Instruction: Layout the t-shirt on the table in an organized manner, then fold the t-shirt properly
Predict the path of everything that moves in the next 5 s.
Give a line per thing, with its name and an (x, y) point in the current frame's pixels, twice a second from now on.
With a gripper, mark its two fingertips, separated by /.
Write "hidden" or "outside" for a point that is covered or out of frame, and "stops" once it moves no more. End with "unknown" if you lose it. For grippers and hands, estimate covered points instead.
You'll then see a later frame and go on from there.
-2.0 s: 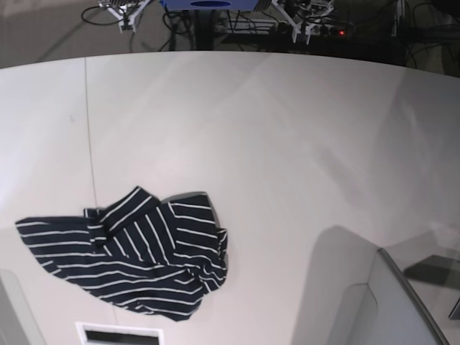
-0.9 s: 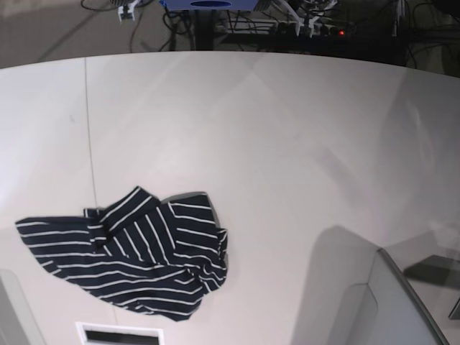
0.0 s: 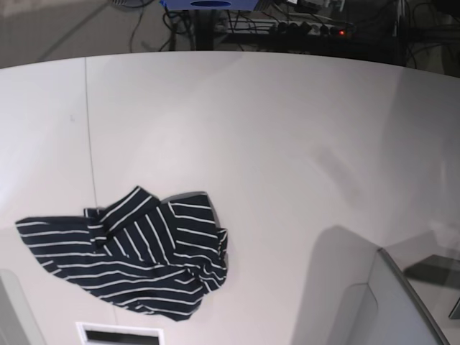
robot's left gripper: outside (359, 73)/(358, 73) (341, 126)/(341, 126) (343, 134)/(343, 134) (342, 142)/(342, 142) (343, 135)/(342, 135) (344, 135)/(344, 135) (343, 135)/(343, 135) (344, 135)/(343, 135) (338, 124)/(338, 124) (335, 124)/(334, 124)
robot's right gripper: outside (73, 73)/(73, 73) (34, 216)/(31, 209) (29, 230)/(25, 200) (89, 267)/(73, 248) (113, 258)/(90, 242) (109, 238)/(96, 231) (105, 234)/(104, 234) (132, 212)/(131, 212) (142, 195)/(141, 195) (164, 179)/(163, 179)

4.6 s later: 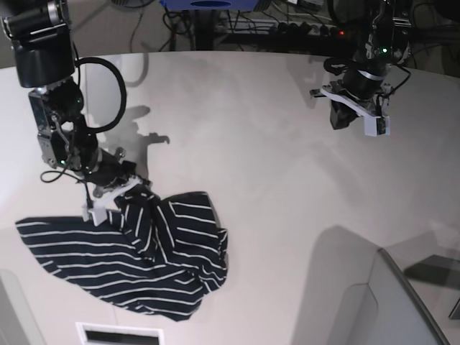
navy striped t-shirt: (138, 254) (138, 253) (138, 247) (144, 231) (147, 221) (147, 227) (179, 211) (206, 197) (214, 191) stops
robot's left gripper: (335, 123)/(334, 123) (335, 124)/(334, 124) (338, 125)/(330, 126) (339, 131)/(331, 132) (340, 130)/(332, 131) (341, 130)/(333, 131) (348, 135)/(340, 136) (362, 142)/(354, 142) (352, 133)/(343, 134) (352, 170)/(344, 171) (349, 147)/(342, 149)
robot's right gripper: (143, 192)/(142, 192) (171, 176)/(170, 176) (174, 151)/(173, 150) (218, 129)/(218, 129) (253, 138)/(252, 139) (269, 182)/(268, 182) (331, 214)/(330, 215) (320, 188)/(297, 196) (148, 172)/(128, 160) (119, 136)/(103, 122) (119, 133)/(110, 125)

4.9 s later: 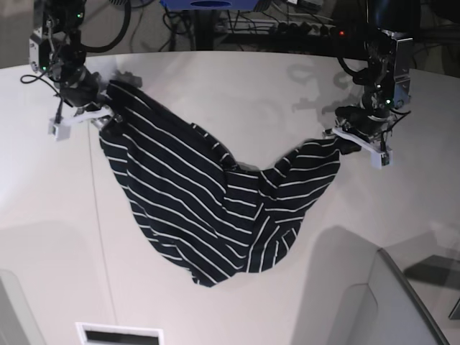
navy striped t-shirt: (213, 190) (212, 193) (203, 198) (190, 200) (174, 197) (154, 191) (135, 186) (131, 186) (127, 187) stops
robot's left gripper: (349, 147)/(342, 148) (353, 146)/(345, 146) (349, 160)/(341, 160) (335, 153)/(327, 152) (255, 199)/(246, 197) (238, 189)/(229, 187) (278, 159)/(269, 156) (348, 157)/(340, 157) (377, 144)/(369, 144) stops
robot's right gripper: (122, 136)/(106, 123) (98, 155)/(97, 154) (73, 198)/(72, 197) (44, 207)/(43, 207) (15, 220)/(14, 220) outside outside outside (205, 145)/(161, 164) (225, 110)/(187, 130) (160, 141)/(159, 142)

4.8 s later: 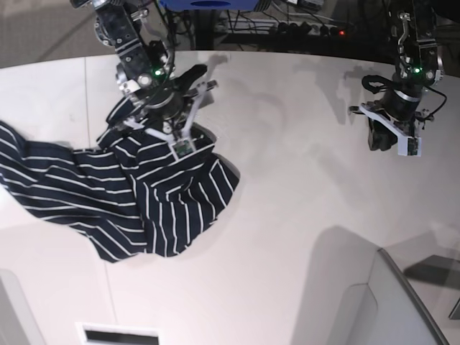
navy striped t-shirt: (126, 187) (126, 188) (126, 189) (126, 190) (123, 190) (123, 191) (157, 194) (200, 195) (187, 192) (180, 189) (180, 187)
robot's left gripper: (379, 146)/(371, 145) (327, 143)/(318, 141) (280, 158)/(258, 158) (246, 158)/(221, 161) (211, 173)/(196, 176) (214, 231)/(213, 231) (264, 278)/(262, 277) (245, 265)/(244, 264) (183, 271)/(182, 270) (196, 269)/(194, 268) (194, 267)/(193, 265)
robot's right gripper: (189, 127)/(189, 128) (142, 160)/(141, 161) (135, 159)/(134, 159) (135, 155)/(134, 156) (131, 154)/(130, 154) (124, 168)/(123, 168) (114, 233)/(113, 233) (91, 241)/(91, 241) (137, 150)/(136, 151) (197, 153)/(147, 178) (214, 185)/(171, 210)

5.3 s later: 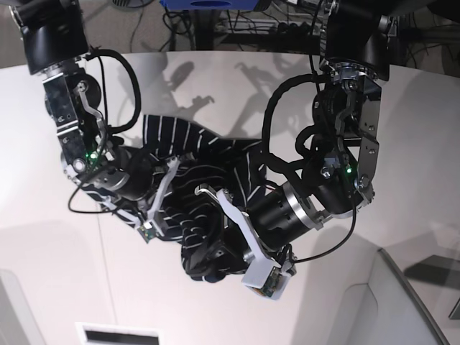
navy striped t-shirt: (180, 187) (144, 190) (108, 193) (99, 219) (136, 240) (152, 237) (111, 198) (128, 183) (135, 179) (141, 175) (147, 171)
robot's left gripper: (193, 267)/(192, 266) (179, 247)/(177, 246) (102, 217)/(100, 216) (101, 269)/(100, 267) (238, 328)/(237, 327) (241, 342)/(239, 341) (139, 241)/(137, 239) (216, 158)/(215, 156) (240, 121)/(239, 120) (265, 125)/(237, 89) (223, 202)/(189, 169)
robot's right gripper: (186, 202)/(181, 205) (96, 237)/(95, 238) (7, 284)/(6, 285) outside outside outside outside (43, 157)/(42, 158) (58, 116)/(57, 116) (44, 117)/(17, 118) (132, 133)/(105, 146)

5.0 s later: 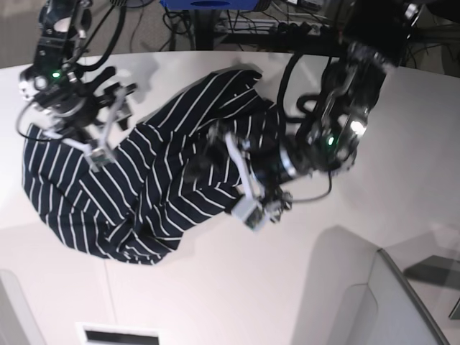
navy striped t-shirt: (147, 171) (147, 171) (155, 165) (169, 151) (176, 155) (175, 155) (171, 161) (165, 172) (160, 183) (154, 184) (151, 207)
robot's left gripper: (223, 202)/(189, 169) (154, 203)/(154, 203) (191, 178)/(191, 178) (213, 165)/(213, 165) (184, 229)/(183, 229) (182, 199)/(182, 199) (223, 183)/(223, 183) (212, 143)/(212, 143) (190, 224)/(190, 224) (208, 231)/(208, 231) (237, 183)/(237, 183)
robot's right gripper: (132, 133)/(105, 146) (213, 123)/(213, 123) (173, 105)/(173, 105) (130, 138)/(130, 139) (232, 100)/(232, 100) (240, 93)/(240, 94) (184, 130)/(184, 130) (122, 180)/(122, 180) (107, 174)/(107, 174) (151, 142)/(151, 142) (100, 174)/(100, 174)

